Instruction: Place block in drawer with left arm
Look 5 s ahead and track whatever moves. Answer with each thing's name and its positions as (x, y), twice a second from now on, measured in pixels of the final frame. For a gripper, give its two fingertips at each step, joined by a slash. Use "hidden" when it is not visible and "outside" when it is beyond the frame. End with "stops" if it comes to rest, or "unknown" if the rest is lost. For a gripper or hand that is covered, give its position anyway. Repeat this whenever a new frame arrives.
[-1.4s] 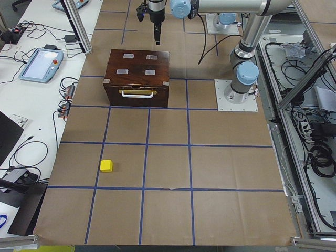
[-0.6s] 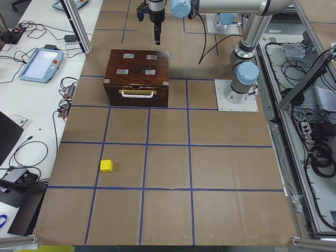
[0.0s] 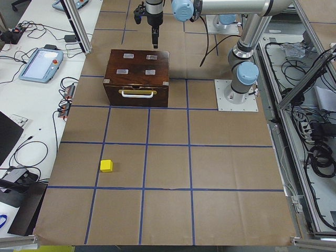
robot's left gripper: (156, 49)/(156, 38) (154, 70)/(153, 57) (155, 87)/(153, 73) (147, 97)/(147, 82) (141, 104)/(143, 88) (140, 107)/(142, 91) (141, 110)/(142, 94) (141, 111)/(142, 96) (140, 112)/(141, 97) (138, 115)/(139, 100) (137, 118)/(138, 103)

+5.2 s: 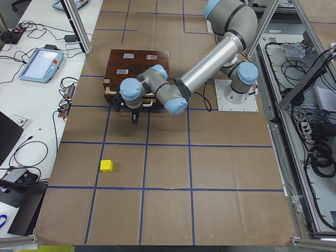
wooden drawer with white handle: (136, 88) (136, 92) (136, 96) (135, 100) stops
robot's left gripper: (137, 120)/(138, 105) (138, 125)/(139, 110) (136, 129)/(138, 114) (136, 136)/(137, 120) (136, 136)/(137, 120) (128, 140)/(130, 123) (117, 152)/(119, 135) (108, 164)/(111, 146) (103, 171)/(106, 153) (103, 174)/(106, 157) (103, 170)/(106, 154)

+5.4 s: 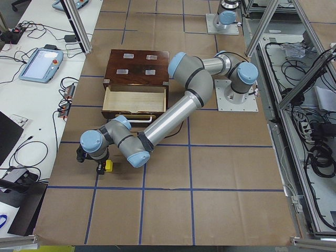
yellow block: (107, 166) (107, 166) (107, 165) (106, 163) (106, 160) (115, 140) (125, 120) (134, 103) (135, 97) (136, 99) (136, 103)
robot's left gripper: (104, 170)/(107, 154) (106, 171)/(108, 155) (107, 171)/(108, 159) (106, 170)/(108, 160) (106, 165)/(107, 155) (112, 152)/(113, 142) (125, 131)/(125, 121) (136, 108)/(135, 100) (136, 103)/(135, 95) (137, 105)/(137, 97) (137, 106)/(136, 98)

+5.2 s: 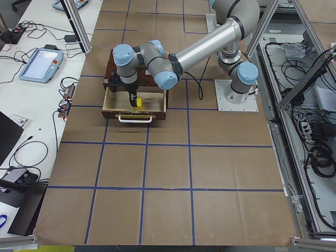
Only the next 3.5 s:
robot's left gripper: (135, 106)/(135, 95) (134, 104)/(134, 90) (139, 93)/(138, 80) (144, 68)/(142, 56) (150, 49)/(149, 38) (157, 45)/(157, 35) stops

